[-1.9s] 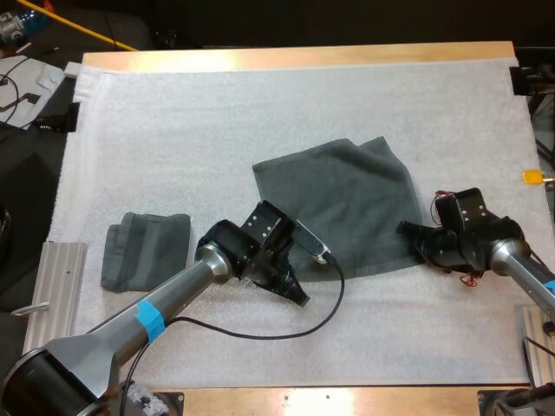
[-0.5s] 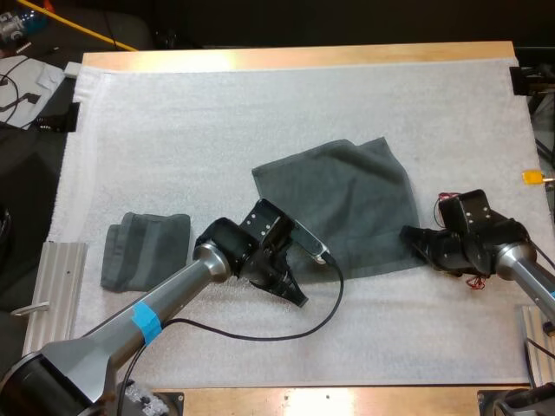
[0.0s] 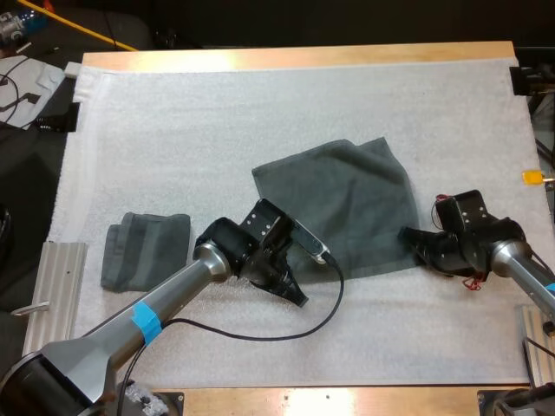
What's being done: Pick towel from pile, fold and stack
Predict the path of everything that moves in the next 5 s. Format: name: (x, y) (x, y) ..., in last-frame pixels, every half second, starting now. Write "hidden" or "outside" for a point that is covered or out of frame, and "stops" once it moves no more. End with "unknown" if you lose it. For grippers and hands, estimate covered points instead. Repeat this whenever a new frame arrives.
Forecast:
dark gray towel: (338, 215) (336, 217) (328, 233) (330, 243) (322, 232) (319, 228) stops
robot's left gripper: (282, 278) (279, 280) (265, 286) (264, 294) (255, 246) (245, 228) (244, 219) (232, 216) (223, 236) (221, 254) (221, 255)
robot's right gripper: (427, 257) (428, 257) (444, 256) (452, 265) (422, 219) (409, 203) (406, 186) (410, 174) (423, 176) (405, 208) (364, 207)

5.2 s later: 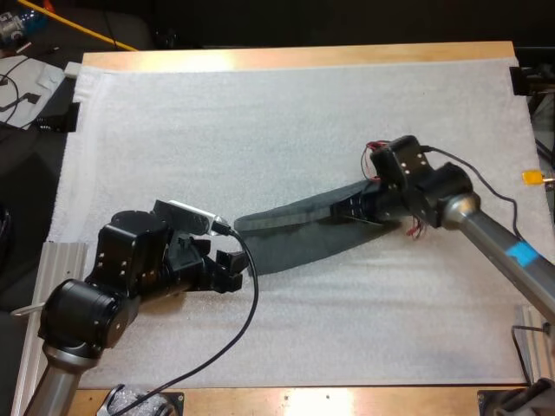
robot's right gripper: (356, 205) (346, 202) (341, 207) (335, 203) (325, 149) (343, 142) (390, 137) (435, 144) (413, 192) (401, 209) (377, 223)

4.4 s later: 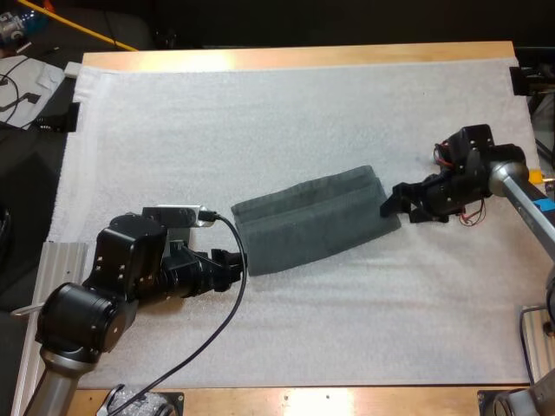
dark gray towel: (316, 221) (320, 222) (324, 223) (357, 229) (360, 236) (342, 242) stops
robot's right gripper: (403, 209) (378, 220) (388, 230) (439, 225) (385, 243) (340, 261) (323, 260) (302, 271) (320, 242) (384, 243) (425, 253)

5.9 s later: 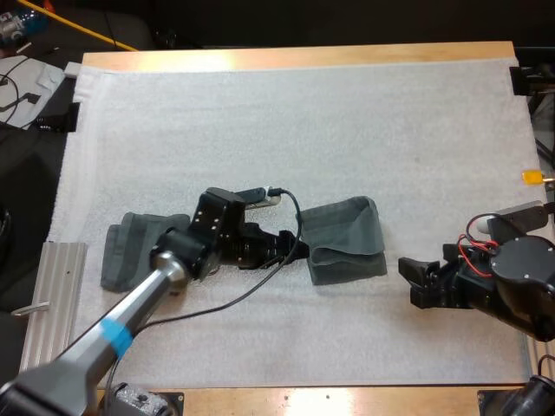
dark gray towel: (342, 241) (342, 241) (342, 241) (345, 240) (332, 243) (236, 225) (166, 232) (150, 236) (154, 236) stops
robot's left gripper: (288, 254) (298, 259) (313, 259) (334, 261) (321, 261) (243, 240) (150, 243) (124, 246) (115, 246) (125, 234) (131, 238)
robot's right gripper: (435, 260) (439, 266) (442, 271) (445, 273) (445, 273) (445, 273) (445, 273) (442, 276) (432, 282) stops

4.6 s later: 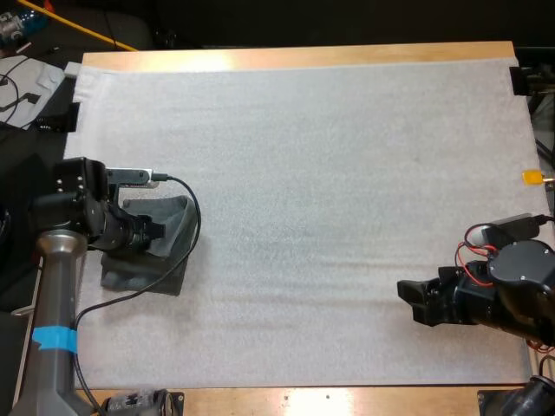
robot's left gripper: (127, 234) (134, 240) (149, 255) (148, 237) (140, 201) (154, 220) (147, 202) (125, 195) (141, 207) (137, 219) (122, 234)
robot's right gripper: (431, 282) (428, 278) (411, 274) (411, 274) (411, 274) (411, 273) (411, 272) (422, 251) (424, 201) (513, 176) outside

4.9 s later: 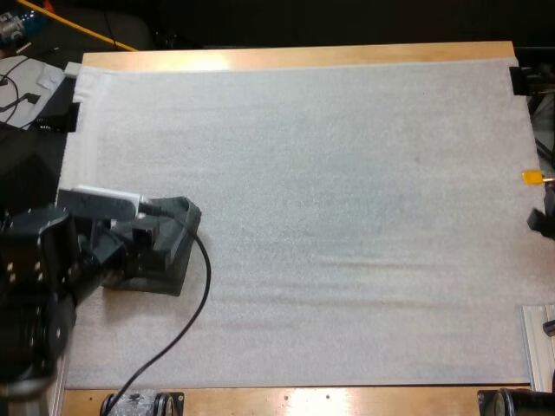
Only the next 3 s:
robot's left gripper: (126, 228) (114, 282) (112, 348) (121, 376) (125, 347) (141, 309) unknown

